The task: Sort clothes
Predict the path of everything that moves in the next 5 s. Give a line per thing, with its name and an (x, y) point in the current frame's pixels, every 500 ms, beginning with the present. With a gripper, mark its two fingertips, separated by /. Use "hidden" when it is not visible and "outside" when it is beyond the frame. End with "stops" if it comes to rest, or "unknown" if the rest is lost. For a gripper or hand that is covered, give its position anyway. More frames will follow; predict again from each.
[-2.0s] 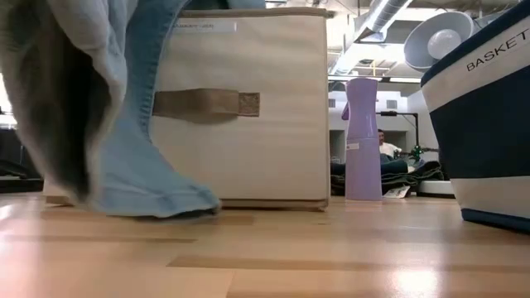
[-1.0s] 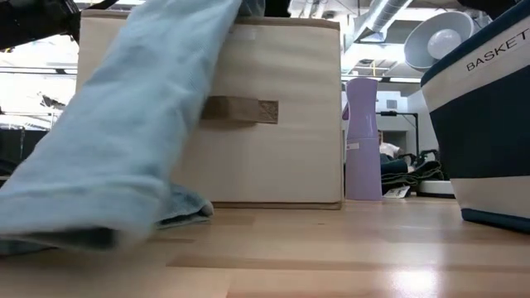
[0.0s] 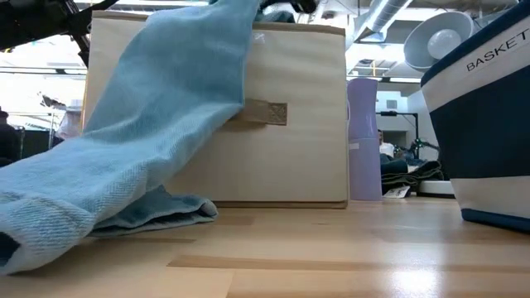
light blue jeans: (145, 132) (146, 134) (146, 134) (146, 134) (142, 132) (257, 95) (230, 51) (203, 7) (236, 13) hidden hidden
robot's left gripper: outside outside outside outside outside outside outside outside outside (134, 20)/(134, 19) (137, 25)/(133, 5)
robot's right gripper: outside/(244, 24) (255, 29)/(279, 45) outside/(248, 4) (230, 8)/(263, 31) (227, 20)/(240, 29) outside outside outside (252, 23)/(252, 24) (238, 79)/(242, 80) (243, 11)/(255, 24)

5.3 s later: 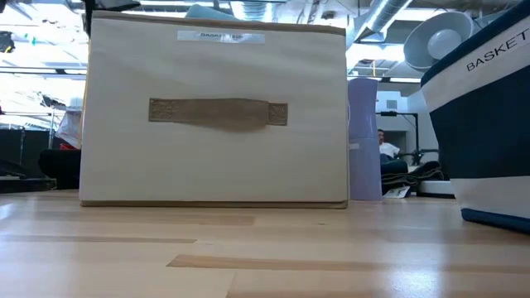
black garment: (73, 169) (73, 169) (73, 169) (73, 169) (73, 169) (73, 169) (72, 169) (75, 167) hidden (215, 21) (223, 16)
robot's left gripper: (143, 1)/outside (162, 28)/(168, 10) (172, 75)/(182, 61) (165, 120)/(179, 116) (166, 151)/(179, 150) (163, 175)/(176, 174) (166, 180)/(167, 180) (171, 140)/(172, 140) (176, 60)/(176, 60) outside outside
robot's right gripper: outside (207, 86)/(214, 90) (218, 45)/(228, 54) (240, 5)/(250, 19) (243, 2)/(252, 14) outside/(248, 5) outside outside outside outside outside

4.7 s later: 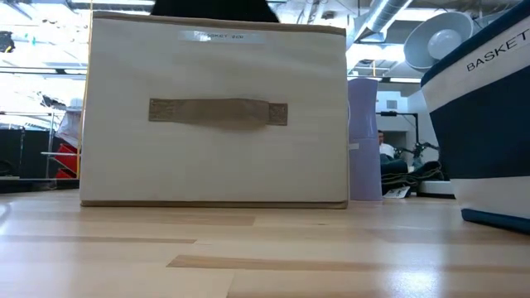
black garment: (215, 21) (228, 14) (242, 6) (236, 4) (226, 3) (277, 3) (228, 2) hidden hidden hidden (487, 18)

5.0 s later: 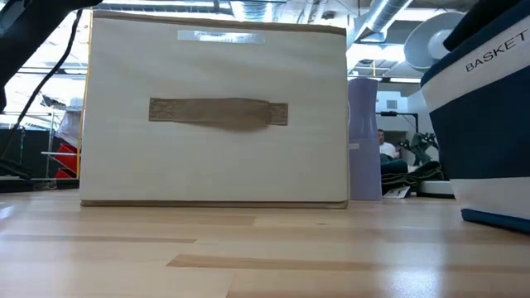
robot's left gripper: outside outside outside outside outside outside outside (246, 58)/(254, 44) (241, 63)/(250, 50) (243, 61)/(251, 47) (246, 59)/(254, 43)
robot's right gripper: outside outside outside outside outside outside outside/(274, 1) (269, 59)/(284, 64) (272, 84)/(286, 89) (267, 82)/(281, 87) (265, 80)/(279, 86)

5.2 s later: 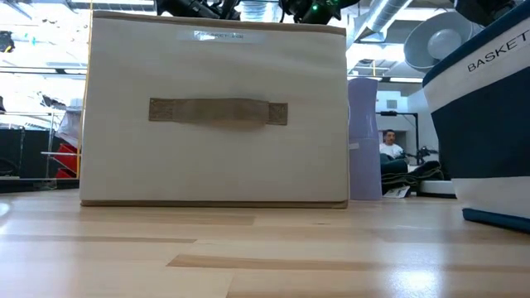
robot's left gripper: (246, 58)/(254, 43) (246, 58)/(254, 43) (246, 58)/(254, 43) (245, 59)/(253, 44) (245, 59)/(253, 44) (242, 47)/(249, 31) (229, 31)/(236, 15) (220, 24)/(226, 8) stops
robot's right gripper: (265, 80)/(279, 86) (265, 80)/(279, 86) (265, 80)/(280, 86) (265, 80)/(280, 86) (265, 80)/(280, 87) (260, 109)/(276, 115) (276, 137)/(293, 141) (284, 153)/(302, 155) (290, 156)/(308, 157) (293, 158)/(312, 158) (294, 159)/(313, 159)

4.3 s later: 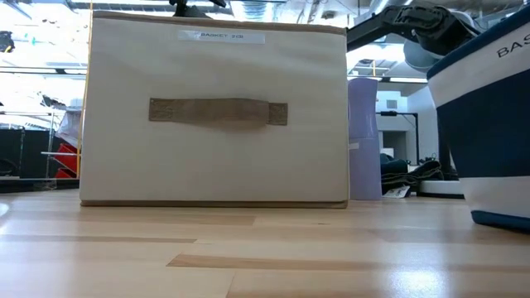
navy and white striped basket: (504, 123) (504, 123) (504, 123) (504, 123) (502, 122) (501, 122) (497, 120) (489, 118) (471, 119) (466, 119) (466, 119)
robot's right gripper: (293, 158)/(311, 158) (293, 159)/(312, 159) (288, 158)/(307, 158) (293, 159)/(312, 159) (292, 140)/(310, 140) (308, 157)/(326, 155) (305, 166)/(324, 165) (306, 167)/(322, 166) (316, 165)/(317, 165) (316, 153)/(316, 153) (312, 130)/(312, 130)

